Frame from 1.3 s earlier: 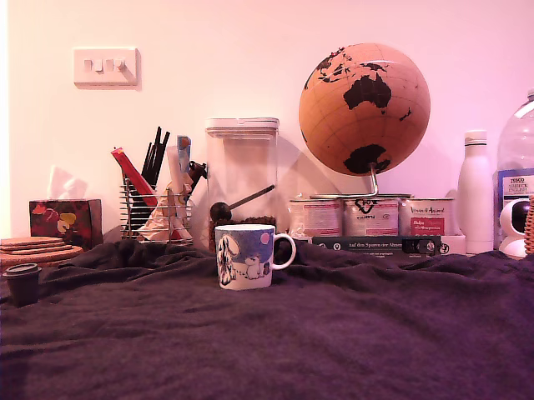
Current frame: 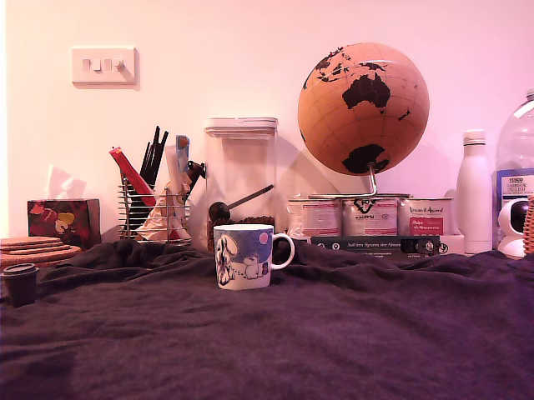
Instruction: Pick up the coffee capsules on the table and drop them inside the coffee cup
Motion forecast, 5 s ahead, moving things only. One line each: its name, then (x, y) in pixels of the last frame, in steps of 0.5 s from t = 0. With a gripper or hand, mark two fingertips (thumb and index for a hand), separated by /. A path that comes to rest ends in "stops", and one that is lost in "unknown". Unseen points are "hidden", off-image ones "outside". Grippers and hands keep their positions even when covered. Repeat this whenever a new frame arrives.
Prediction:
gripper: outside outside outside outside outside outside outside/(21, 257) outside/(46, 278) (9, 299)/(66, 293) (16, 299)/(55, 296) (29, 294)/(47, 292)

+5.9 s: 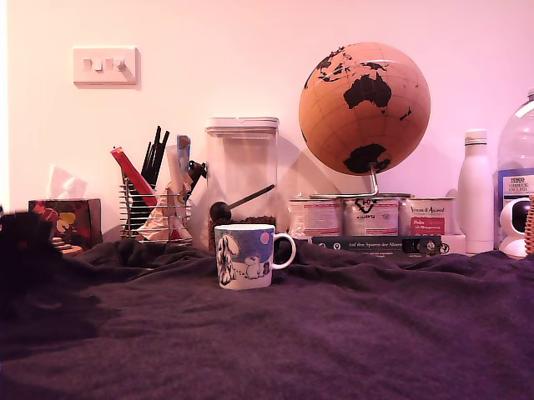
black cup-shaped coffee capsule: (49, 275) (52, 249) (56, 224) (60, 190) (72, 151) (106, 143) (129, 132) (152, 121) (179, 128) (206, 150) (222, 162)
gripper: (43, 260)/(59, 259) (41, 253)/(61, 252) (53, 256)/(68, 255) (68, 198)/(81, 195) (82, 160)/(94, 156) (120, 157)/(131, 151) (135, 146)/(147, 141) (157, 130)/(169, 124) (187, 143)/(199, 137) (211, 165)/(223, 159) (234, 175)/(245, 170)

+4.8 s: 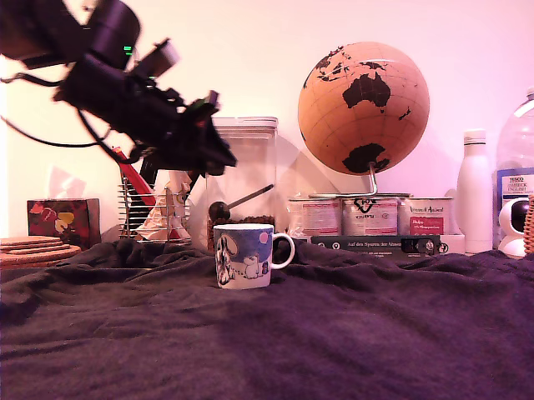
black cup-shaped coffee capsule: (218, 156) (229, 172) (236, 184) (235, 190) hidden hidden hidden hidden hidden hidden hidden
human hand: outside outside outside outside outside outside outside (434, 379)/(426, 288) (380, 387)/(370, 298) outside outside
gripper: (223, 169)/(235, 163) (243, 196)/(255, 191) (241, 203)/(253, 199) (240, 207)/(253, 203) (239, 207)/(253, 202) (230, 210)/(262, 199) (235, 209)/(260, 200) (248, 203)/(250, 202) (248, 160)/(248, 160) (184, 159)/(184, 158) (164, 92)/(164, 92)

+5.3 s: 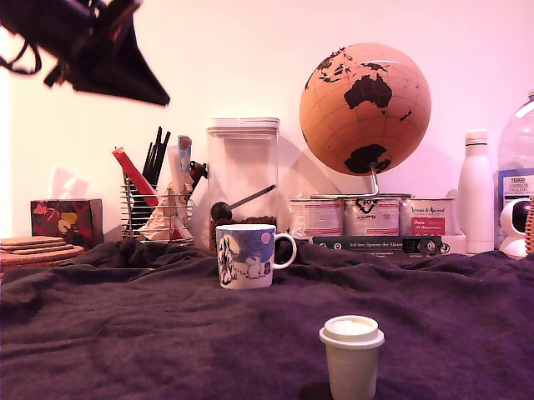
gripper: (166, 102)/(166, 102) (191, 143)/(191, 143) (224, 182)/(224, 182) (242, 215)/(242, 215) (195, 201)/(195, 200) (156, 222)/(156, 222) (156, 222)/(161, 214) (188, 236)/(205, 228) (220, 274)/(241, 277) (231, 297)/(253, 306) (265, 321)/(297, 330)

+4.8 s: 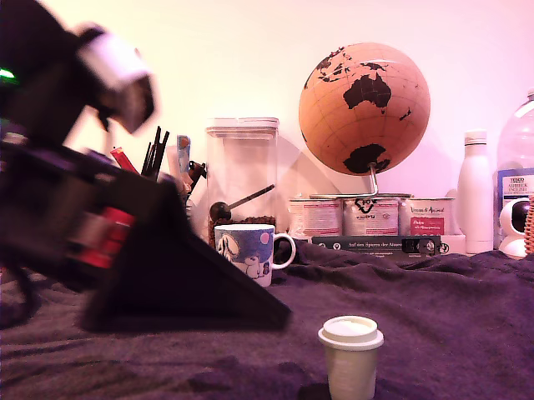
white cup-shaped coffee capsule: (351, 359) (351, 359) (351, 359) (352, 357) (353, 355) (362, 340) (333, 282) (295, 213) (251, 196) (205, 192) (170, 183)
gripper: (257, 306)/(285, 315) (281, 337)/(317, 347) (329, 346)/(376, 353) (343, 355)/(392, 364) (353, 364)/(378, 370) (361, 353)/(382, 357) (358, 318)/(376, 319) (302, 221)/(316, 216) (202, 196)/(214, 192) (167, 198)/(179, 194) (167, 193)/(179, 189)

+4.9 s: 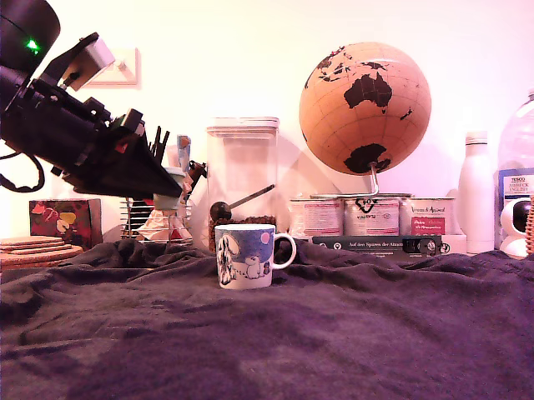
white cup-shaped coffee capsule: (169, 188) (173, 163) (197, 154) (222, 154) (232, 173) (241, 192) (240, 201) hidden hidden hidden hidden
gripper: (166, 197)/(178, 194) (173, 166)/(185, 163) (183, 131)/(195, 126) (224, 162)/(236, 158) (243, 195)/(255, 191) (242, 203)/(254, 200) (238, 207)/(251, 204) (227, 211)/(257, 205) (224, 215)/(252, 210) (236, 213)/(240, 213) (235, 189)/(235, 189)

